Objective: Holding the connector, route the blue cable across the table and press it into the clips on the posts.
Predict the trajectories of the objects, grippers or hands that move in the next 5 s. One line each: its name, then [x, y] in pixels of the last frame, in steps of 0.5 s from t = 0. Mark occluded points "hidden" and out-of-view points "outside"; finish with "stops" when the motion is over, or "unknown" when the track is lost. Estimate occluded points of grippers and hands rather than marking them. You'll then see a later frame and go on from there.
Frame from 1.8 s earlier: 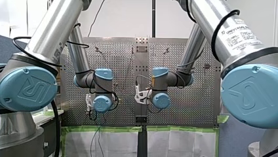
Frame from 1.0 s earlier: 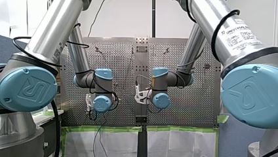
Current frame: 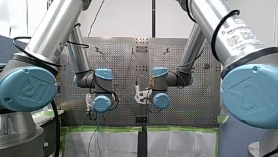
blue cable with connector: [99, 127] [100, 127] [99, 127] [100, 127] [99, 127] [100, 127] [100, 127] [101, 127] [99, 125] [92, 122] [88, 117]
robot's left gripper: [113, 95] [113, 95] [113, 95] [113, 95] [113, 95] [113, 95] [112, 99] [112, 100] [112, 94] [102, 86] [97, 72]
robot's right gripper: [149, 93] [149, 94] [149, 94] [149, 93] [149, 93] [149, 94] [147, 99] [146, 105] [138, 92] [132, 73] [129, 72]

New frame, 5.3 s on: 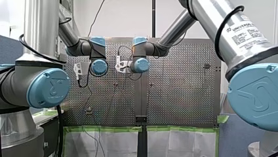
blue cable with connector: [89, 113] [83, 106] [83, 104] [84, 103] [83, 103] [83, 103] [81, 103] [80, 104] [83, 104] stops
robot's left gripper: [95, 67] [92, 55] [92, 48] [91, 46] [90, 47] [89, 49] [88, 50] [89, 55] [88, 55] [85, 58] [89, 59]
robot's right gripper: [126, 70] [122, 63] [120, 55] [118, 55] [117, 52] [116, 46] [117, 44] [119, 48] [120, 48] [120, 52] [122, 61]

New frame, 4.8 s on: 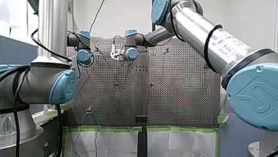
blue cable with connector: [83, 104] [84, 103] [83, 102] [85, 100] [86, 100] [87, 100] [88, 101] [87, 101] [87, 101] [87, 102] [84, 105]
robot's left gripper: [87, 59] [90, 56] [92, 51] [99, 47] [107, 48] [107, 53] [108, 51] [107, 52] [108, 52] [107, 55] [106, 62]
robot's right gripper: [121, 57] [124, 64] [126, 64] [127, 64] [128, 65] [129, 65] [130, 65] [130, 65] [131, 65] [131, 66] [131, 75]

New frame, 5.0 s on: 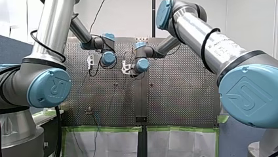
blue cable with connector: [84, 105] [86, 105] [88, 106] [90, 105] [90, 102] [91, 99] [91, 97] [92, 96] stops
robot's left gripper: [106, 62] [104, 67] [102, 75] [102, 83] [103, 88] [105, 91] [106, 87] [108, 85] [107, 86] [105, 87] [105, 84]
robot's right gripper: [131, 75] [131, 76] [129, 81] [130, 84] [131, 85] [131, 82] [134, 83] [136, 82] [139, 82] stops

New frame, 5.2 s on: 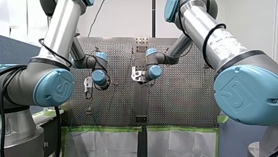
blue cable with connector: [91, 95] [92, 94] [91, 91] [91, 89] [91, 87] [91, 87] [91, 87] [91, 86] [91, 84] [93, 79] [94, 75]
robot's left gripper: [106, 85] [110, 84] [118, 79] [125, 80] [124, 84] [124, 84] [123, 85] [123, 85] [124, 76] [124, 67] [124, 54]
robot's right gripper: [139, 81] [139, 81] [140, 81] [142, 81] [142, 81] [142, 81] [142, 81] [143, 81] [144, 74] [144, 61] [144, 48]

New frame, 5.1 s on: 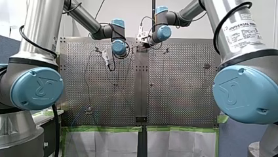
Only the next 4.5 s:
blue cable with connector: [95, 74] [98, 73] [100, 71] [103, 70] stops
robot's left gripper: [123, 52] [125, 50] [125, 52] [124, 52] [123, 52] [125, 53] [126, 53] [131, 46] [139, 41] [141, 45]
robot's right gripper: [144, 45] [145, 44] [147, 48] [150, 48] [153, 49] [154, 49] [154, 50] [156, 54] [158, 57] [161, 59]

